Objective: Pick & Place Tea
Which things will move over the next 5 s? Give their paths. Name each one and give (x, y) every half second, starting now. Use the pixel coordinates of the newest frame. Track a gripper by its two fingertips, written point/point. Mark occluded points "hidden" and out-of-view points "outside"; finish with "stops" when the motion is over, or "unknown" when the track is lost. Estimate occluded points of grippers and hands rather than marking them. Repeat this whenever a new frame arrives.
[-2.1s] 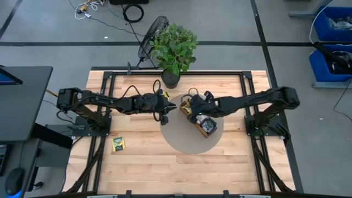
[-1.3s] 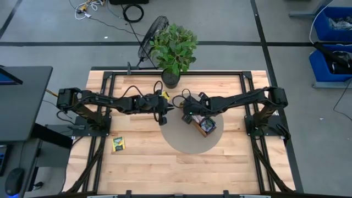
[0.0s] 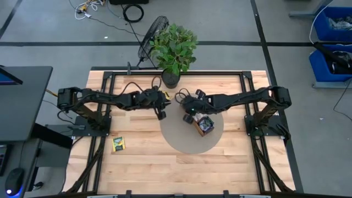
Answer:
robot's left gripper: (170, 102)/(171, 104) (168, 101)/(169, 103) (165, 119)/(165, 121) (157, 132)/(158, 134) (136, 144)/(137, 146) (122, 146)/(124, 149) (120, 145)/(124, 151) (119, 144)/(123, 149) (123, 147)/(123, 147) (137, 147)/(137, 147) (149, 149)/(149, 149)
robot's right gripper: (185, 107)/(187, 104) (185, 112)/(186, 110) (194, 116)/(194, 114) (194, 122)/(194, 119) (194, 122)/(194, 119) (195, 122)/(194, 120) (195, 122)/(194, 120) (195, 122)/(195, 120) (195, 122)/(195, 120) (195, 127)/(195, 124) (195, 129)/(194, 127)

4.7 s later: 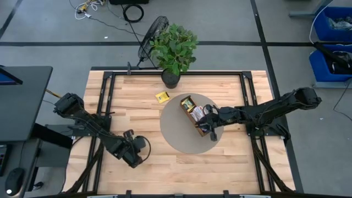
yellow-green tea bag: hidden hidden hidden (177, 135) (178, 134) (178, 132) (180, 129) (181, 126) (181, 119) (179, 114) (177, 112)
robot's left gripper: (140, 147)/(140, 147) (156, 148)/(156, 148) (168, 144)/(168, 144) (173, 139)/(173, 139) (176, 138)/(176, 138) (178, 133)/(178, 134) (176, 126)/(177, 130) (171, 129)/(172, 133) (168, 117)/(168, 121) (168, 111)/(169, 115) (171, 110)/(172, 114)
robot's right gripper: (195, 127)/(195, 125) (195, 132)/(194, 129) (191, 137)/(189, 130) (183, 137)/(181, 129) (181, 135)/(180, 131) (182, 130)/(182, 130) (184, 125)/(184, 125) (188, 124)/(188, 124) (185, 119)/(185, 119) (182, 113)/(182, 113) (178, 111)/(178, 111)

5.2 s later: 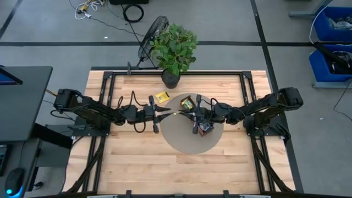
yellow-green tea bag: (177, 113) (174, 111) (174, 114) (174, 120) (175, 121) (175, 120) (179, 114) (184, 107) (187, 102) stops
robot's left gripper: (171, 109)/(172, 113) (171, 112)/(172, 113) (171, 115)/(172, 115) (171, 122)/(171, 122) (173, 122)/(173, 123) (173, 122)/(173, 122) (173, 116)/(173, 119) (167, 114)/(167, 118) (164, 110)/(165, 113) stops
robot's right gripper: (178, 112)/(178, 112) (178, 110)/(178, 110) (180, 115)/(181, 111) (185, 122)/(185, 114) (178, 124)/(178, 117) (178, 120)/(178, 119) (182, 115)/(182, 115) (189, 102)/(189, 102) (191, 98)/(191, 98) (189, 102)/(189, 102) (185, 105)/(185, 105)

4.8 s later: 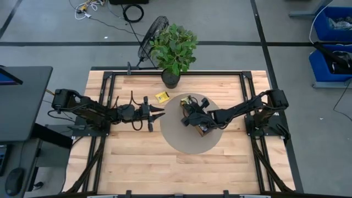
robot's left gripper: (164, 110)/(165, 113) (164, 110)/(165, 113) (164, 110)/(165, 113) (164, 110)/(165, 113) (164, 110)/(165, 113) (164, 110)/(165, 113) (164, 110)/(165, 113) (164, 107)/(165, 110) (162, 97)/(164, 101) stops
robot's right gripper: (186, 104)/(186, 104) (185, 104)/(185, 104) (187, 104)/(187, 104) (190, 101)/(190, 101) (191, 101)/(191, 101) (188, 105)/(188, 104) (182, 111)/(185, 106) (181, 114)/(185, 104) (182, 119)/(185, 109) (193, 118)/(195, 110) (195, 119)/(196, 110)

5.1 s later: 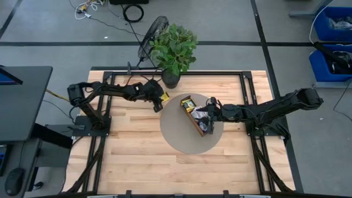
yellow tea bag: (162, 97) (162, 97) (162, 99) (163, 101) (167, 110) (176, 120) (179, 120) (179, 118) (182, 111) (186, 103) (188, 102)
robot's left gripper: (162, 97)/(163, 101) (161, 98)/(162, 102) (161, 101)/(161, 101) (160, 102)/(160, 102) (162, 109)/(162, 109) (172, 121)/(172, 121) (173, 122)/(173, 122) (172, 121)/(172, 121) (172, 107)/(172, 111) (165, 103)/(166, 108) (163, 101)/(165, 106)
robot's right gripper: (195, 119)/(196, 110) (195, 118)/(196, 110) (195, 119)/(196, 110) (195, 119)/(197, 111) (196, 120)/(196, 112) (191, 122)/(191, 114) (184, 124)/(184, 116) (182, 125)/(182, 125) (183, 118)/(183, 118) (190, 103)/(190, 103) (194, 99)/(194, 99)

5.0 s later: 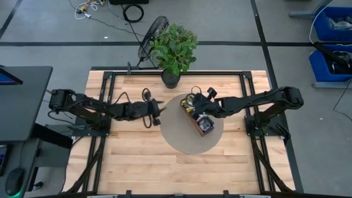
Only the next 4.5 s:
robot's left gripper: (163, 101)/(165, 106) (161, 110)/(161, 116) (158, 107)/(158, 112) (158, 106)/(158, 112) (158, 106)/(158, 112) (158, 106)/(158, 112) (158, 106)/(158, 111) (159, 111)/(158, 117) (159, 115)/(158, 121) (154, 115)/(153, 121)
robot's right gripper: (194, 99)/(194, 99) (193, 97)/(193, 97) (189, 101)/(189, 101) (187, 104)/(187, 104) (186, 104)/(187, 103) (182, 110)/(185, 104) (175, 123)/(176, 114) (185, 128)/(184, 120) (196, 124)/(196, 117) (202, 122)/(202, 116)

